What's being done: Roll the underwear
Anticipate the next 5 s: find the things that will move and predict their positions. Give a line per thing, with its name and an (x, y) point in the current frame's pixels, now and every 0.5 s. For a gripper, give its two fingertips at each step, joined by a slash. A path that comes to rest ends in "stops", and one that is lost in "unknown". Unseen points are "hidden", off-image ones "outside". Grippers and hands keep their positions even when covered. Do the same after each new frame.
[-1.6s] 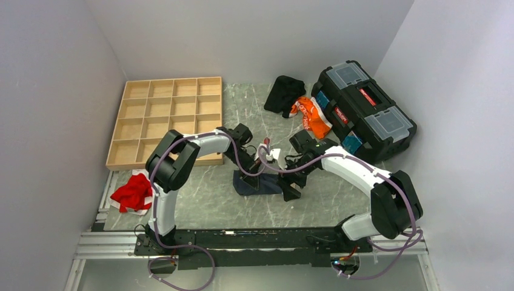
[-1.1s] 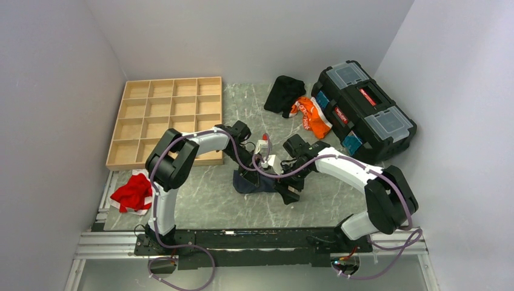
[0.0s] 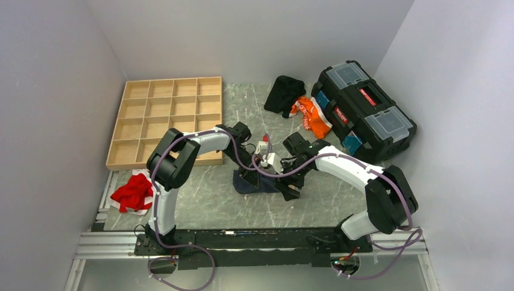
robot's left gripper: (259, 188)/(259, 188) (260, 189)/(260, 189) (260, 188)/(260, 188) (261, 186)/(261, 186) (261, 183)/(261, 183) (259, 182)/(259, 182) (259, 182)/(259, 182) (259, 184)/(260, 184) (256, 182)/(261, 185) (256, 174)/(260, 183) (252, 163)/(256, 174)
robot's right gripper: (286, 199)/(288, 185) (284, 201)/(286, 189) (287, 196)/(288, 192) (289, 193)/(289, 192) (290, 190)/(290, 190) (290, 189)/(291, 188) (290, 188)/(291, 187) (291, 186)/(292, 186) stops

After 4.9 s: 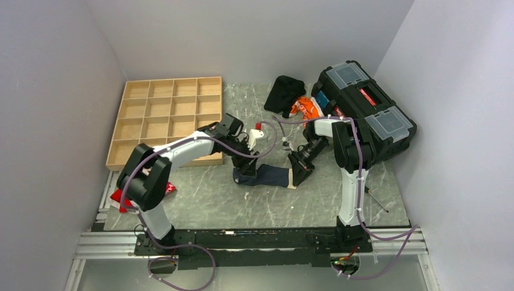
robot's left gripper: (252, 165)/(256, 176) (262, 168)/(263, 179) (272, 172)/(274, 179) (269, 176)/(273, 181) (269, 176)/(273, 181) (269, 175)/(273, 180) (269, 175)/(273, 180) (269, 175)/(272, 181) (268, 174)/(272, 181) (263, 172)/(267, 182) (258, 178)/(262, 187)
robot's right gripper: (294, 185)/(295, 185) (294, 184)/(296, 184) (294, 183)/(296, 183) (293, 183)/(296, 183) (296, 177)/(301, 176) (292, 168)/(295, 168) (287, 174)/(289, 175) stops

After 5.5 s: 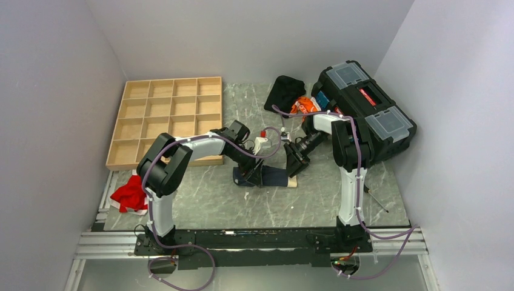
navy underwear with beige waistband: (264, 177) (266, 176) (267, 175) (268, 171) (268, 166) (266, 160) (265, 157) (261, 159) (259, 161) (263, 159) (266, 157)
robot's left gripper: (257, 177)/(262, 186) (253, 177)/(256, 187) (244, 181)/(248, 192) (244, 174)/(250, 184) (245, 159)/(251, 170) (244, 141)/(251, 156) (236, 132)/(245, 146) (227, 138)/(237, 151) (224, 142)/(234, 155) (214, 138)/(227, 153) (205, 126)/(221, 140)
robot's right gripper: (287, 176)/(290, 176) (286, 172)/(290, 171) (287, 171)/(291, 170) (288, 168)/(292, 166) (296, 166)/(300, 164) (297, 163)/(302, 161) (283, 160)/(288, 158) (275, 169)/(279, 167) (265, 188)/(268, 185) (274, 169)/(283, 153) (277, 158)/(290, 141)

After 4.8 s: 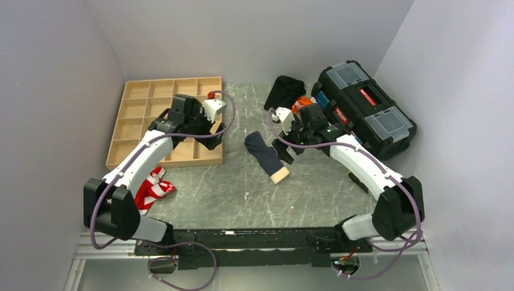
navy underwear with beige waistband: (266, 157) (266, 158) (267, 158) (270, 159) (275, 159) stops
robot's left gripper: (205, 127)/(221, 141) (199, 127)/(216, 139) (193, 133)/(209, 144) stops
robot's right gripper: (279, 157)/(291, 139) (260, 153)/(270, 141) (247, 150)/(254, 142) (247, 150)/(255, 144) (258, 146)/(269, 141) (265, 147)/(278, 141) (274, 148)/(285, 134) (276, 183)/(281, 165) (280, 185)/(283, 168) (282, 185)/(284, 171) (282, 180)/(283, 174)

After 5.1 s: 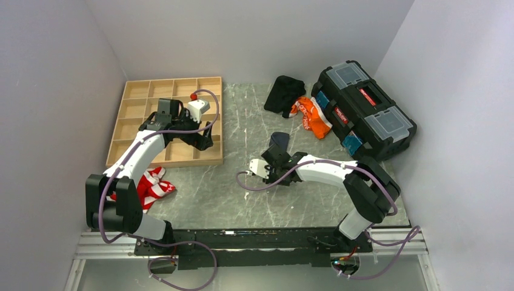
robot's left gripper: (196, 133)/(212, 143) (196, 133)/(212, 144) (202, 146)/(214, 162) (246, 166)/(247, 190) (267, 171)/(264, 194) (273, 177)/(270, 194) (273, 179)/(272, 189) (272, 182)/(271, 190) (270, 187)/(269, 191) (276, 192)/(276, 194) (277, 190)/(276, 191)
robot's right gripper: (282, 180)/(283, 175) (278, 189)/(279, 185) (278, 187)/(278, 185) (276, 187)/(277, 185) (277, 188)/(277, 186) (277, 188)/(277, 187) (277, 188)/(277, 187) (277, 190)/(278, 186) (280, 186)/(281, 181) (289, 182)/(292, 178) (299, 168)/(303, 164)

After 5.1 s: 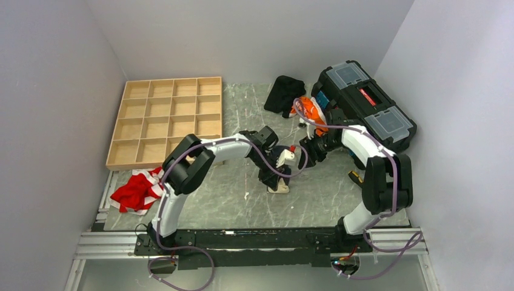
navy underwear with beige waistband: (279, 169) (279, 169) (279, 169) (279, 169) (280, 169) (280, 168) (280, 175) (280, 177) stops
robot's left gripper: (277, 189)/(277, 190) (278, 187)/(278, 188) (278, 186)/(278, 185) (278, 186)/(278, 185) (277, 185)/(278, 185) (275, 184)/(277, 183) (261, 177)/(265, 176) (249, 176)/(252, 178) (245, 172)/(247, 180) (268, 176)/(267, 190) (275, 179)/(273, 193)
robot's right gripper: (299, 167)/(304, 163) (301, 173)/(306, 165) (286, 193)/(288, 177) (284, 192)/(285, 178) (282, 186)/(282, 181) (282, 187)/(282, 186) (281, 195)/(281, 193) (283, 192)/(284, 191) (280, 187)/(280, 186) (280, 191)/(280, 191) (280, 192)/(280, 192)

